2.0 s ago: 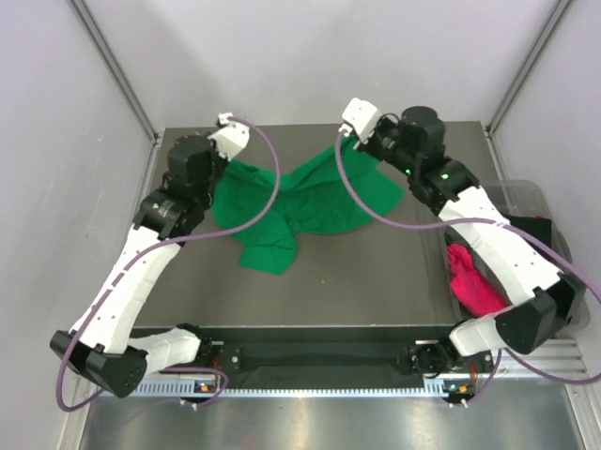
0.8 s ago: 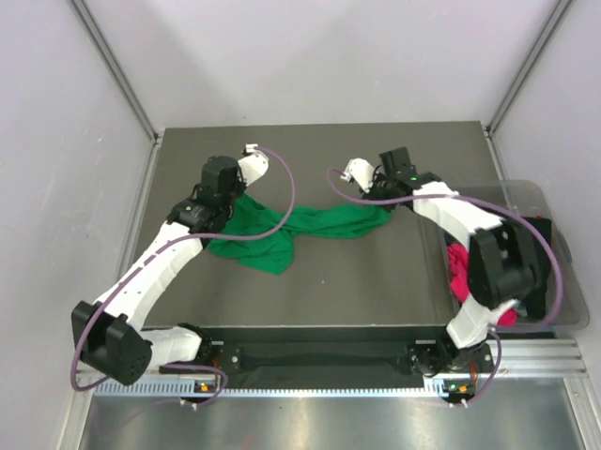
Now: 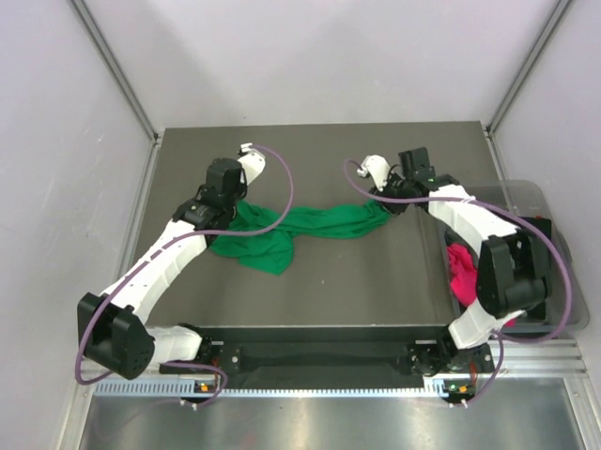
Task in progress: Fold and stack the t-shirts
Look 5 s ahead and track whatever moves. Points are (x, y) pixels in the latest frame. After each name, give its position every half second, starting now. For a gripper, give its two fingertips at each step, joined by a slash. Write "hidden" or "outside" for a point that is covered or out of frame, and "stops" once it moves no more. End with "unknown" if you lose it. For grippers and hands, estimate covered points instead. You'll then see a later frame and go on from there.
green t-shirt: (285, 232) (285, 232) (285, 232) (304, 199) (302, 180) (282, 183) (295, 216) (308, 244) (311, 226) (313, 215) (313, 218)
robot's left gripper: (217, 186)/(217, 186) (216, 187)/(216, 187) (215, 187)/(215, 187) (194, 144)/(194, 144) (116, 116)/(116, 116) outside (176, 126)/(176, 126) (217, 133)/(217, 133) (230, 117)/(230, 117) (235, 114)/(235, 114) (226, 134)/(226, 134)
robot's right gripper: (383, 208)/(388, 201) (382, 215)/(386, 209) (381, 219)/(381, 219) (420, 135)/(420, 135) (482, 115)/(482, 115) (538, 143)/(538, 143) (454, 156)/(454, 156) (403, 177)/(403, 177) (400, 148)/(400, 148) (398, 139)/(398, 139) (402, 156)/(402, 156)

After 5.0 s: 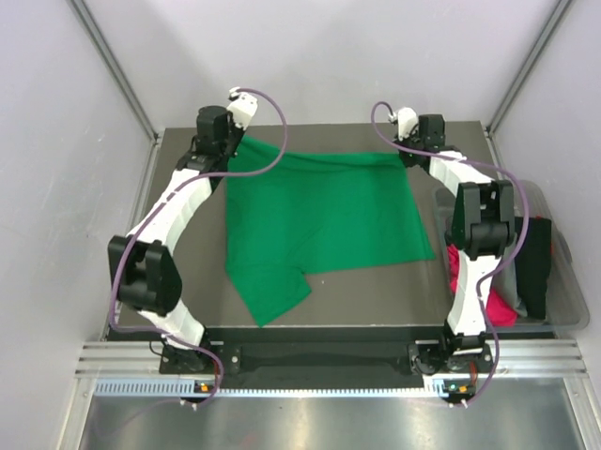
green t-shirt: (313, 218) (318, 232) (317, 235) (316, 235) (318, 232) (315, 224) (316, 231) (322, 243) stops
robot's left gripper: (226, 134)/(226, 134) (228, 188)/(228, 188) (226, 200)/(226, 200) (226, 210)/(226, 210) (224, 180)/(224, 180) (193, 149)/(193, 149) (223, 158)/(223, 158) (310, 207)/(314, 213) (284, 205)/(290, 211) (300, 192)/(307, 200) (311, 191)/(317, 197)
robot's right gripper: (402, 157)/(402, 157) (408, 161)/(408, 161) (406, 181)/(406, 181) (405, 188)/(405, 188) (407, 168)/(407, 168) (426, 143)/(426, 143) (425, 159)/(425, 159) (421, 168)/(421, 168) (417, 175)/(417, 175) (413, 186)/(413, 186) (413, 187)/(413, 187)

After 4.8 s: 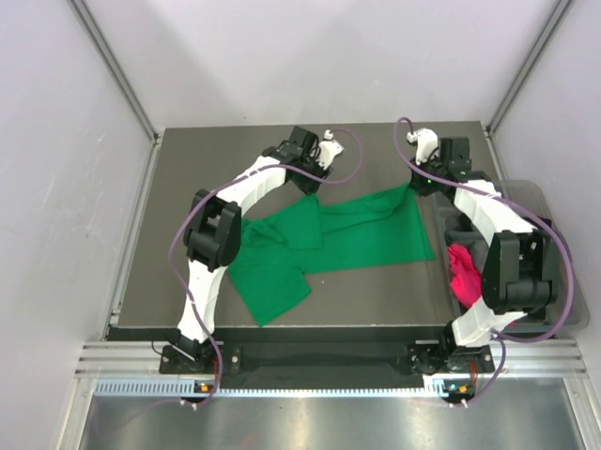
green t-shirt: (321, 246) (321, 246) (322, 239) (323, 229) (322, 232) (320, 235) (321, 235) (321, 234) (321, 234) (320, 235) (300, 219)
robot's left gripper: (309, 185)/(316, 192) (314, 194)/(315, 195) (306, 178)/(306, 178) (285, 146)/(285, 146) (285, 148)/(285, 148) (290, 162)/(299, 172) (328, 172)/(336, 181) (323, 182)/(331, 191) (323, 186)/(327, 190) (316, 192)/(316, 192) (204, 120)/(204, 120)
robot's right gripper: (413, 185)/(413, 185) (413, 187)/(413, 187) (417, 185)/(417, 185) (424, 164)/(424, 164) (422, 167)/(422, 167) (414, 176)/(414, 176) (413, 184)/(413, 184) (418, 183)/(418, 183) (418, 184)/(418, 184) (419, 185)/(419, 185) (424, 163)/(424, 163)

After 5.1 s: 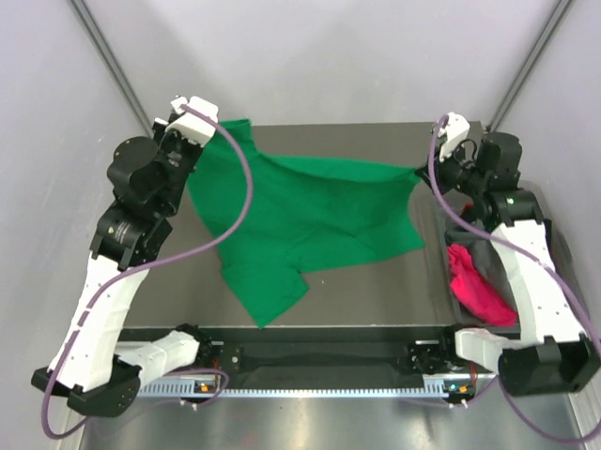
green t-shirt: (292, 213) (287, 214) (281, 216) (291, 226) (312, 241) (321, 218) (306, 190) (306, 203) (308, 217) (309, 232) (311, 227)
robot's left gripper: (185, 123)/(185, 123) (122, 84)/(122, 84) (46, 88)/(46, 88) (190, 108)/(190, 108) (231, 130)/(231, 130) (237, 117)/(237, 117) (191, 104)/(191, 104) (108, 142)/(108, 142) (152, 98)/(152, 98) (232, 130)/(232, 130) (239, 112)/(239, 112)
robot's right gripper: (419, 169)/(419, 169) (451, 157)/(451, 157) (473, 177)/(473, 177) (442, 172)/(442, 172) (410, 180)/(410, 180) (414, 150)/(414, 150) (435, 140)/(435, 140) (455, 190)/(455, 190) (452, 145)/(452, 145) (410, 183)/(410, 183) (404, 151)/(404, 151)

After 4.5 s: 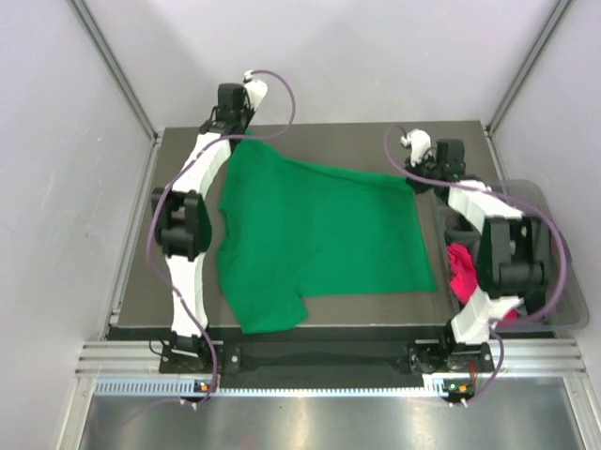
green t-shirt: (309, 233) (311, 226) (314, 219) (315, 217) (316, 216) (316, 218) (316, 227) (316, 230) stops
robot's left gripper: (235, 121)/(235, 121) (240, 110)/(240, 110) (252, 111)/(252, 111) (253, 139)/(253, 139) (246, 124)/(246, 124) (238, 130)/(238, 130) (236, 155)/(236, 155) (237, 185)/(237, 185) (236, 191)/(236, 191) (232, 207)/(232, 207) (227, 213)/(232, 217)
robot's right gripper: (408, 181)/(408, 181) (404, 151)/(404, 151) (410, 148)/(410, 148) (416, 150)/(416, 150) (415, 155)/(415, 155) (415, 164)/(415, 164) (415, 171)/(415, 171) (416, 182)/(416, 182) (417, 188)/(417, 188) stops

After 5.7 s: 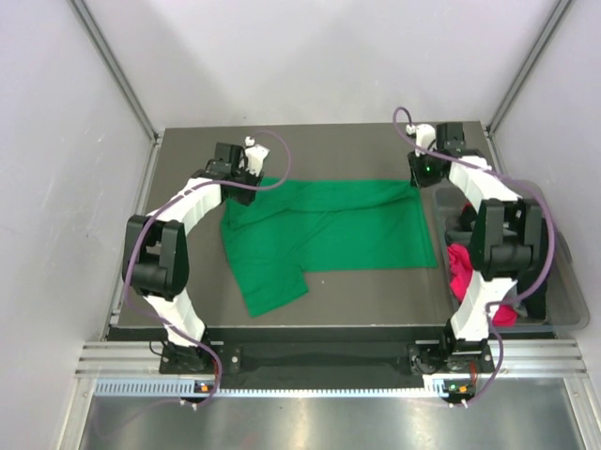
robot's left gripper: (246, 195)/(254, 199) (245, 193)/(252, 197) (246, 193)/(252, 196) (246, 194)/(252, 197) (246, 195)/(252, 198) (246, 198)/(253, 201) (247, 200)/(253, 203) (247, 201)/(253, 204) (247, 201)/(253, 204) (243, 198)/(251, 202) (258, 188)/(266, 193)
robot's right gripper: (413, 184)/(418, 183) (420, 184)/(423, 183) (414, 208)/(416, 208) (409, 209)/(412, 208) (410, 210)/(415, 208) (411, 208)/(416, 205) (415, 206)/(415, 206) (417, 200)/(417, 200) (419, 206)/(419, 206) (405, 193)/(409, 189) (385, 196)/(389, 192)

